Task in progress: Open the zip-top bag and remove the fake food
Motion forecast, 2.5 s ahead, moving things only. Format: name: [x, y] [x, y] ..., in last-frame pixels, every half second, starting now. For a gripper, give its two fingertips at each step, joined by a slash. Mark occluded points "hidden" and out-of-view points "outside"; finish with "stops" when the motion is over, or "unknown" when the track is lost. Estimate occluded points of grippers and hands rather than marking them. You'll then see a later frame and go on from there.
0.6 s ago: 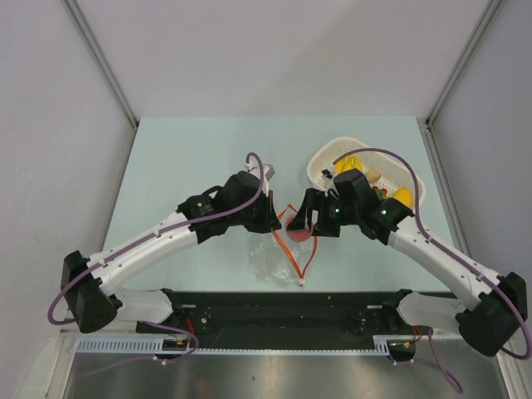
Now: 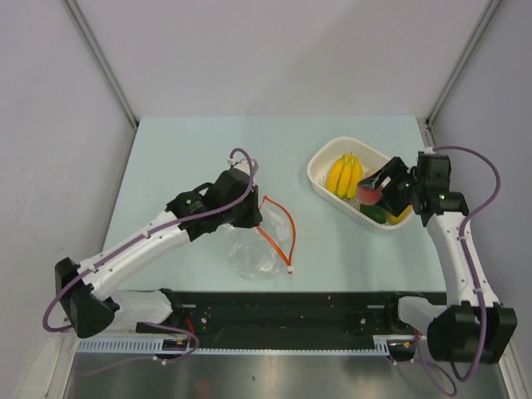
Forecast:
clear zip-top bag with orange zipper: [261, 241] [248, 236] [241, 232] [224, 215] [203, 192] [199, 185]
red fake peach: [369, 193] [372, 188] [372, 181] stops
robot's left gripper: [260, 218]/[260, 218] [248, 214]/[248, 214] [240, 211]/[240, 211] [227, 196]/[227, 196] [201, 157]/[230, 156] [237, 178]/[267, 181]
robot's right gripper: [360, 185]/[374, 201] [366, 181]/[379, 198] [363, 182]/[381, 200] [333, 207]/[359, 217] [324, 243]/[350, 251] [319, 237]/[345, 242]

